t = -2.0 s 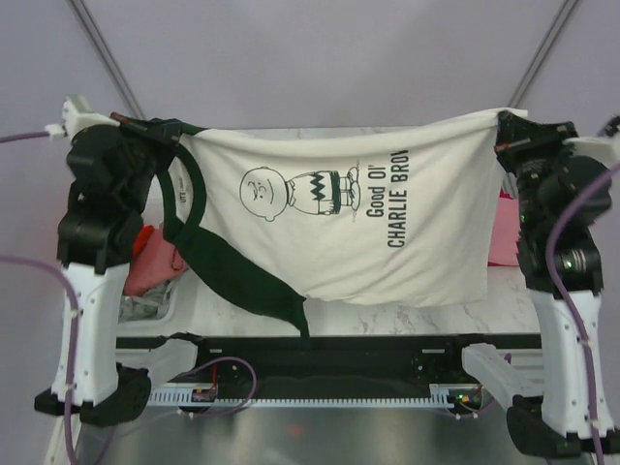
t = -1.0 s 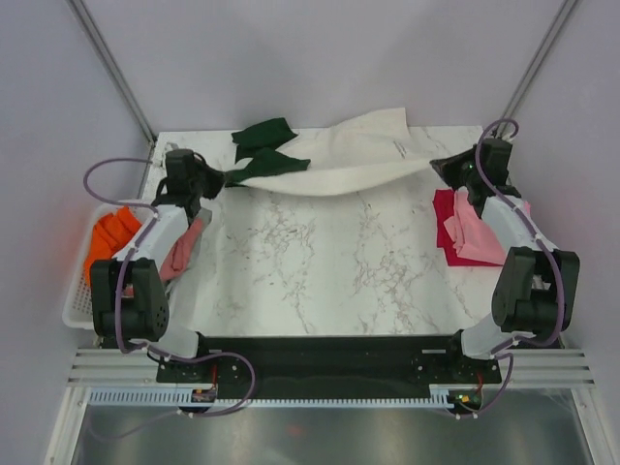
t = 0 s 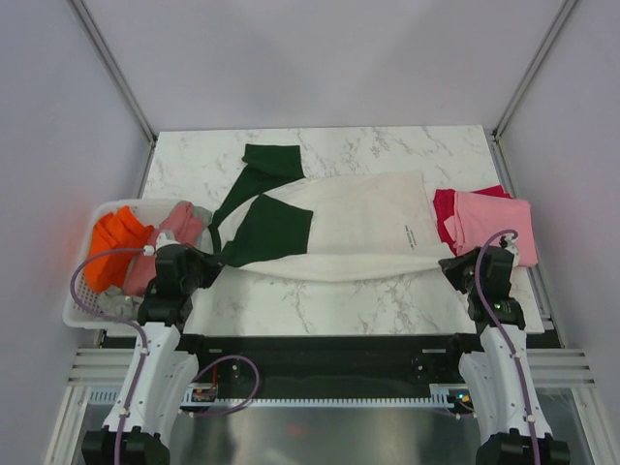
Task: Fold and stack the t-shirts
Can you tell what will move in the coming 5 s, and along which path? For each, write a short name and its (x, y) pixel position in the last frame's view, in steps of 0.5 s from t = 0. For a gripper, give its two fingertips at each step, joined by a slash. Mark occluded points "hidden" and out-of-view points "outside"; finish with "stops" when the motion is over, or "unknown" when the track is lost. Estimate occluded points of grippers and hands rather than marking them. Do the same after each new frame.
robot's left gripper: (224, 258)/(224, 258) (216, 278)/(231, 257) (204, 204)/(225, 184) (231, 163)/(249, 145) (241, 150)/(257, 133) (243, 152)/(257, 138) (251, 152)/(255, 147) (256, 146)/(256, 146) (260, 140)/(260, 140) (257, 146)/(263, 136) (251, 149)/(260, 138)
robot's right gripper: (440, 262)/(440, 262) (445, 257)/(455, 267) (444, 205)/(454, 214) (439, 175)/(449, 183) (432, 170)/(442, 177) (433, 173)/(444, 181) (428, 170)/(439, 178) (424, 174)/(437, 181) (417, 172)/(430, 178) (419, 176)/(419, 176) (418, 176)/(418, 176)

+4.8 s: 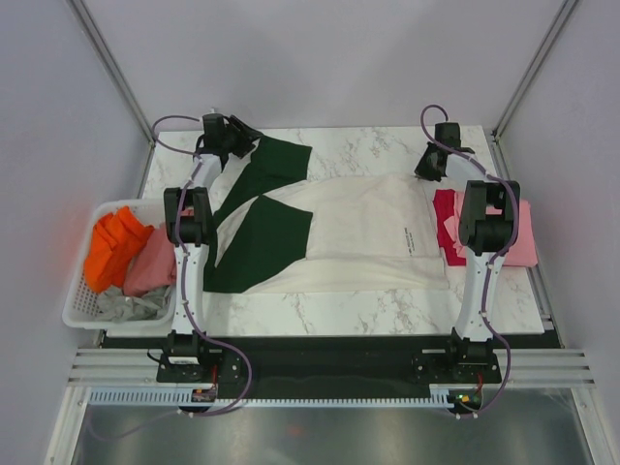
white and green Charlie Brown t-shirt: (321, 229) (321, 229) (321, 229) (321, 229) (319, 226) (319, 225) (319, 227) (319, 229) (320, 232) (321, 238) (322, 245)
robot's left gripper: (255, 146)/(262, 135) (244, 155)/(256, 143) (252, 150)/(263, 140) (251, 159)/(262, 150) (262, 152)/(262, 152) (263, 159)/(263, 159) (259, 150)/(259, 150) (256, 161)/(256, 161) (248, 162)/(248, 162) (239, 180)/(239, 180) (234, 200)/(234, 200)
robot's right gripper: (418, 176)/(418, 176) (417, 176)/(417, 176) (417, 176)/(417, 176) (416, 177)/(416, 177) (415, 177)/(415, 177) (417, 174)/(417, 174) (426, 170)/(426, 170) (430, 178)/(430, 178) (432, 187)/(432, 187) (436, 198)/(436, 198) (439, 216)/(439, 216)

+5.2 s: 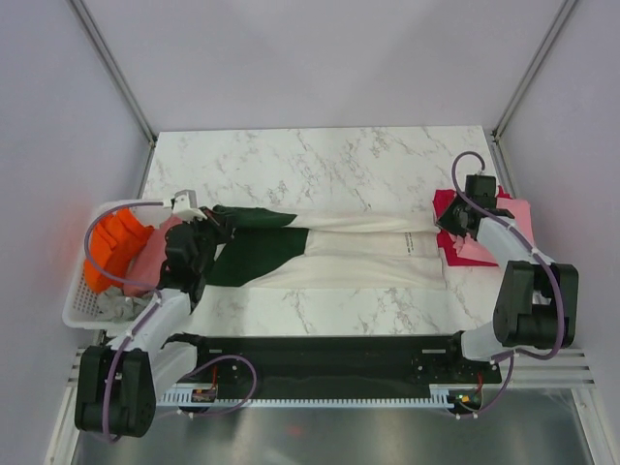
robot's left gripper: (232, 211)/(232, 211) (230, 246)/(242, 242) (222, 230)/(238, 224) (231, 230)/(246, 220) (236, 209)/(250, 199) (239, 212)/(253, 202) (238, 212)/(252, 202) (238, 212)/(251, 202) (229, 211)/(247, 197) (242, 233)/(260, 221) (242, 231)/(259, 219)
robot's right gripper: (439, 224)/(439, 224) (438, 233)/(451, 244) (360, 213)/(372, 216) (286, 214)/(296, 215) (277, 233)/(286, 235) (277, 244)/(284, 245) (291, 261)/(296, 262) (299, 271)/(310, 269) (281, 245)/(295, 245) (278, 256)/(283, 256) (295, 274)/(296, 274)

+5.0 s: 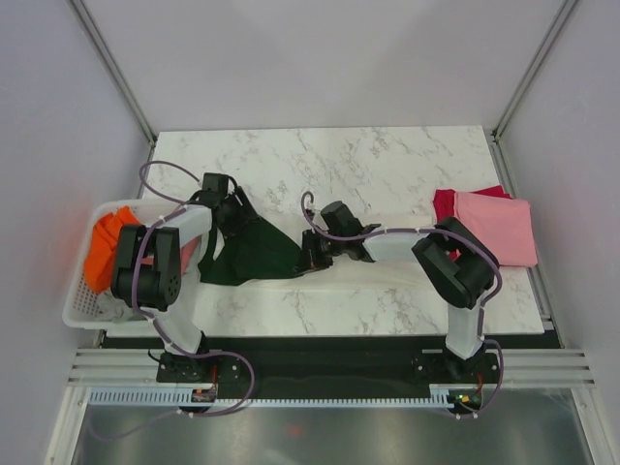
white and green Charlie Brown t-shirt: (324, 251) (324, 251) (324, 251) (324, 251) (324, 251) (324, 251) (323, 251) (326, 240) (339, 210) (347, 193) (347, 193)
robot's left gripper: (242, 231)/(259, 219) (242, 231)/(259, 219) (236, 237)/(253, 224) (241, 275)/(253, 262) (230, 272)/(245, 256) (225, 263)/(242, 247) (218, 259)/(238, 243) (215, 258)/(235, 243) (217, 260)/(238, 245) (233, 264)/(253, 251) (242, 264)/(261, 254)
robot's right gripper: (294, 273)/(295, 273) (297, 281)/(307, 281) (294, 264)/(297, 264) (296, 273)/(297, 273) (294, 264)/(305, 264) (284, 204)/(297, 200) (284, 222)/(295, 218) (291, 219)/(291, 219) (338, 152)/(348, 159) (353, 165)/(370, 164) (382, 255)/(394, 253)

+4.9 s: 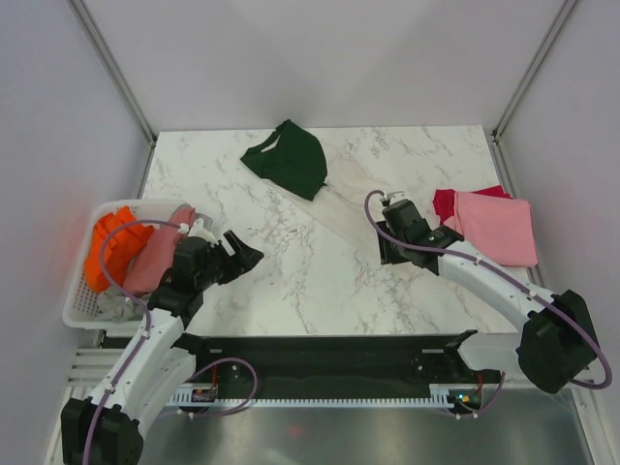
white and green Charlie Brown t-shirt: (347, 193) (347, 193) (347, 193) (345, 194) (319, 226) (303, 239) (303, 239) (303, 239) (303, 239) (305, 237) (308, 234)
robot's left gripper: (242, 264)/(261, 254) (242, 270)/(261, 261) (241, 272)/(261, 263) (240, 272)/(260, 263) (237, 273)/(258, 264) (245, 287)/(264, 277) (252, 285)/(270, 275) (250, 262)/(267, 249) (250, 245)/(266, 230) (256, 245)/(273, 231) (259, 276)/(275, 266)
robot's right gripper: (382, 255)/(394, 253) (384, 272)/(393, 271) (384, 264)/(390, 263) (383, 262)/(383, 262) (277, 309)/(285, 305) (311, 275)/(325, 272) (347, 257)/(359, 259) (345, 222)/(359, 226) (333, 190)/(338, 192) (342, 175)/(350, 182) (359, 250)/(372, 255)

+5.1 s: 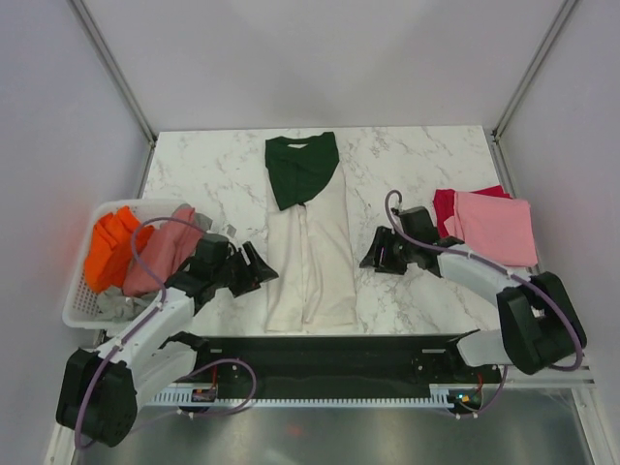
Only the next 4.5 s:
white and green Charlie Brown t-shirt: (309, 233) (309, 233) (309, 233) (309, 233) (311, 235) (311, 235) (309, 223) (309, 211) (308, 201) (308, 195)
robot's left gripper: (260, 284)/(276, 275) (267, 314)/(284, 305) (260, 309)/(280, 298) (257, 318)/(275, 307) (265, 328)/(273, 323) (279, 328)/(279, 328) (285, 299)/(285, 299) (280, 248)/(280, 248) (275, 214)/(275, 214) (270, 194)/(278, 179)
robot's right gripper: (360, 266)/(373, 270) (352, 312)/(363, 314) (352, 310)/(364, 312) (351, 319)/(351, 319) (357, 324)/(357, 324) (356, 325)/(356, 325) (354, 292)/(354, 292) (350, 246)/(350, 246) (344, 204)/(344, 204) (334, 173)/(349, 182)

